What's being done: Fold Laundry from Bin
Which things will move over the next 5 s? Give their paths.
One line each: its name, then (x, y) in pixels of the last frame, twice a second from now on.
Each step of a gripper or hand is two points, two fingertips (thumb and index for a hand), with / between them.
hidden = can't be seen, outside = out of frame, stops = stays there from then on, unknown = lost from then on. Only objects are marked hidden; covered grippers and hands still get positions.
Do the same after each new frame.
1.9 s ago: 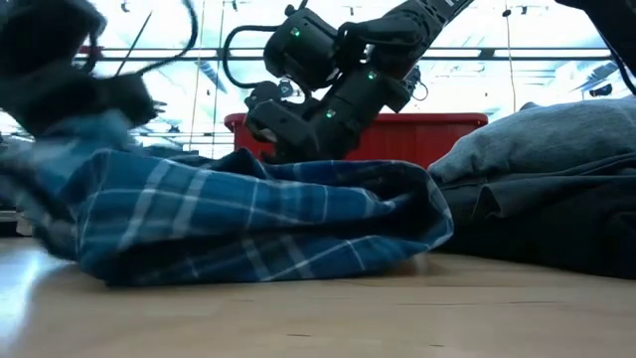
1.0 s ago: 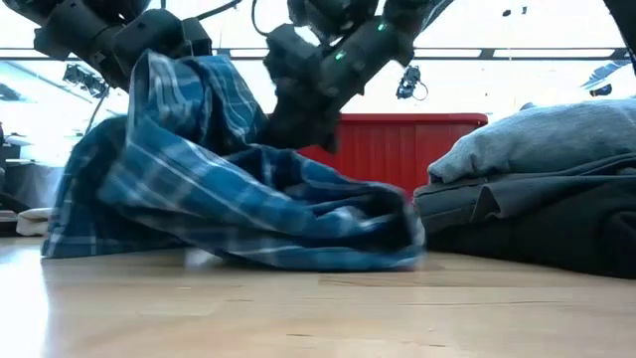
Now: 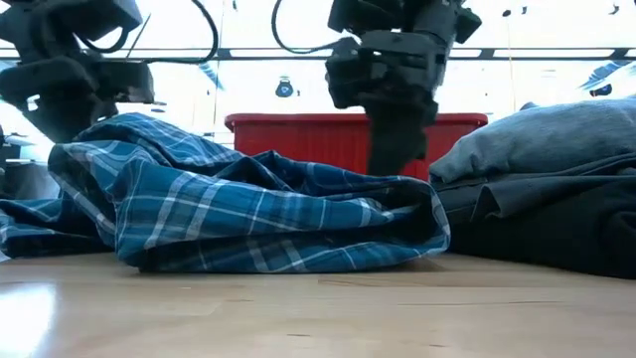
blue plaid garment: (225, 208) (225, 214) (266, 166) (308, 118) (381, 71) (502, 25) (568, 33) (617, 51) (617, 55) (596, 56) (574, 58)
robot's left gripper: (123, 191)/(101, 179) (145, 233)/(134, 224) (201, 242)/(199, 213) (262, 189)/(268, 133) (336, 62)/outside (450, 5)/outside outside outside (610, 66)/outside (557, 135)/(592, 86) (461, 123)/(476, 91)
robot's right gripper: (381, 184)/(384, 191) (351, 183)/(357, 190) (285, 241)/(292, 246) (219, 166)/(227, 178) (297, 39)/(300, 49) outside outside outside (533, 17)/(537, 24) (535, 42)/(539, 49) (519, 26)/(522, 34)

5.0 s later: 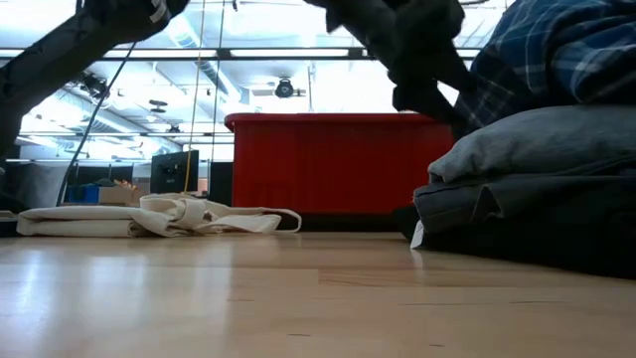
blue plaid garment: (574, 58) (571, 68) (568, 78) (566, 85) (566, 85) (566, 85) (566, 85) (566, 83) (567, 80) stops
robot's left gripper: (461, 123)/(476, 91) (422, 89)/(430, 67) (404, 24)/outside (397, 13)/outside (390, 21)/outside (389, 24)/outside (378, 37)/outside (382, 25)/outside (380, 25)/outside (366, 35)/(391, 10) (365, 37)/(397, 5)
robot's right gripper: (519, 26)/(522, 34) (523, 17)/(525, 26) (567, 161)/(569, 166) outside outside outside outside outside outside outside outside

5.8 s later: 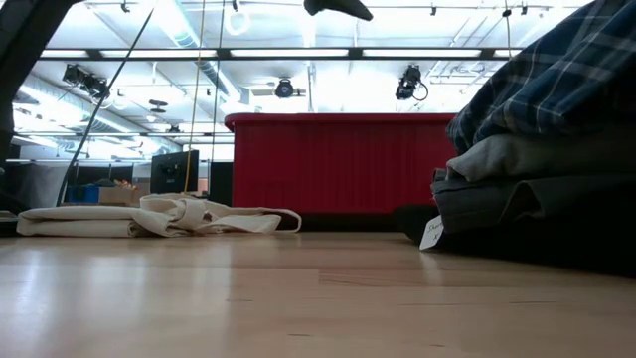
blue plaid garment: (571, 74) (570, 75) (568, 76) (566, 78) (566, 78) (566, 79) (565, 80) (556, 81) (547, 80) stops
light blue denim garment: (562, 149) (562, 149) (562, 149) (562, 149) (562, 149) (562, 149) (560, 150) (549, 153) (534, 151) stops
dark gray shorts: (553, 197) (553, 197) (553, 197) (553, 197) (553, 197) (553, 197) (551, 197) (542, 199) (532, 197) stops
black garment: (555, 232) (555, 232) (555, 232) (555, 232) (555, 232) (555, 232) (553, 232) (545, 233) (534, 234) stops
robot's left gripper: (371, 20)/outside (370, 1)/outside outside (383, 6)/outside (527, 42)/outside (513, 116)/(565, 75) (430, 117)/(456, 86) (419, 117)/(438, 88) (371, 64)/(377, 38) (326, 37)/(334, 21) (278, 150)/(298, 117)
robot's right gripper: outside outside (545, 86)/(546, 86) (555, 45)/(555, 46) (558, 18)/(558, 21) outside outside (578, 161)/(578, 162) (578, 69)/(577, 71) (584, 39)/(583, 42) outside

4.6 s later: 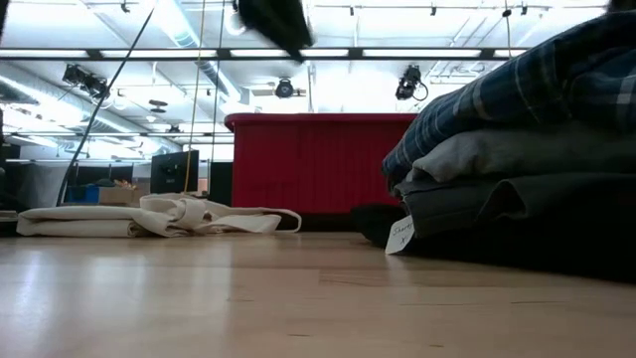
blue plaid garment: (547, 80) (547, 80) (543, 80) (537, 82) (451, 80) (454, 80) (443, 81) (431, 81) (417, 72) (411, 46) (416, 6)
light blue denim garment: (534, 151) (534, 151) (526, 152) (513, 152) (390, 150) (392, 150) (378, 149) (364, 148) (352, 143) (358, 115) (369, 65)
dark gray shorts: (532, 197) (532, 197) (525, 196) (515, 195) (437, 183) (439, 183) (431, 182) (424, 181) (418, 178) (423, 161) (422, 123)
black garment: (534, 234) (534, 234) (528, 234) (519, 236) (432, 235) (433, 235) (420, 235) (407, 236) (396, 235) (384, 226) (363, 201)
robot's left gripper: (308, 58)/(316, 42) (292, 152)/(313, 114) (300, 142)/(325, 99) (272, 124)/(290, 88) (205, 152)/(209, 130) (190, 159)/(187, 140) (190, 211)/(194, 198) (214, 243)/(216, 239) (245, 245)/(248, 244) (301, 202)/(307, 196) (327, 152)/(333, 145)
robot's right gripper: (615, 41)/(613, 44) outside outside outside (551, 187)/(549, 189) (560, 161)/(557, 163) (522, 208)/(518, 209) (497, 243)/(484, 241) (466, 245)/(451, 241) (420, 205)/(409, 207) (412, 158)/(406, 169)

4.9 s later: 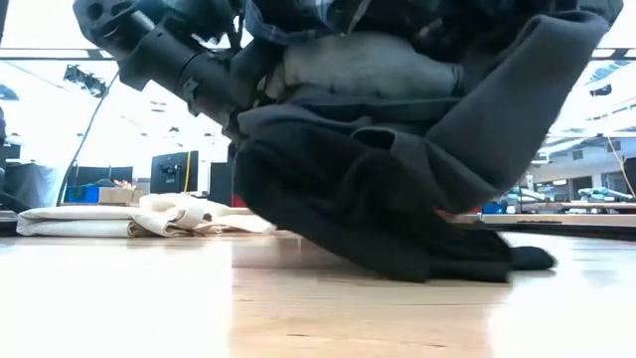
blue plaid garment: (417, 5) (412, 8) (399, 7) (388, 5) hidden (344, 98) hidden hidden hidden hidden hidden
light blue denim garment: (368, 68) (376, 56) (368, 37) (349, 16) (336, 10) hidden hidden hidden hidden hidden hidden
dark gray shorts: (425, 127) (407, 103) (389, 80) (367, 56) (355, 44) hidden hidden hidden hidden hidden hidden
black garment: (370, 207) (338, 179) (334, 146) (328, 111) (326, 92) hidden hidden hidden hidden hidden hidden
red plastic bin: (356, 165) (356, 165) (356, 165) (356, 165) (356, 165) (356, 165) (354, 165) (349, 165) (344, 164) stops
hand on the left: outside outside outside outside outside (235, 35)/(278, 60) (206, 68)/(240, 103) (142, 51)/(175, 71) (87, 22)/(124, 25) outside outside
hand on the right: outside outside outside outside outside (611, 0)/(578, 6) (607, 58)/(555, 50) (616, 48)/(571, 32) (626, 18)/(596, 0) outside outside
robot's left gripper: (324, 161)/(329, 153) (344, 129)/(350, 122) (352, 105)/(357, 98) (351, 55)/(355, 48) (330, 68)/(334, 64) (331, 121)/(333, 120) (321, 178)/(323, 178) (293, 200)/(296, 200) (280, 178)/(294, 177) (275, 170)/(285, 173) (256, 162)/(262, 171)
robot's right gripper: (410, 165)/(402, 176) (412, 134)/(412, 147) (403, 110)/(406, 123) (388, 62)/(395, 75) (361, 59)/(372, 67) (357, 111)/(368, 116) (353, 170)/(363, 174) (353, 183)/(362, 186) (371, 175)/(384, 177) (386, 162)/(399, 163) (387, 158)/(400, 159)

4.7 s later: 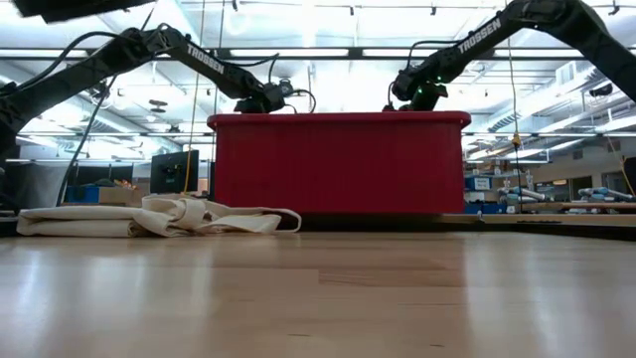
robot's left gripper: (269, 170)/(277, 176) (252, 149)/(259, 156) (250, 117)/(259, 119) (263, 68)/(267, 66) (311, 43)/(313, 38) (323, 74)/(326, 69) (283, 60)/(285, 51) (187, 133)/(192, 126) (185, 104)/(187, 96) (193, 90)/(194, 82) (181, 137)/(181, 128)
robot's right gripper: (387, 162)/(400, 162) (390, 153)/(404, 153) (393, 100)/(407, 104) (423, 53)/(433, 63) (464, 32)/(472, 51) (483, 62)/(491, 81) (479, 92)/(489, 110) (479, 92)/(488, 111) (479, 88)/(488, 106) (481, 99)/(491, 114) (481, 109)/(492, 123)

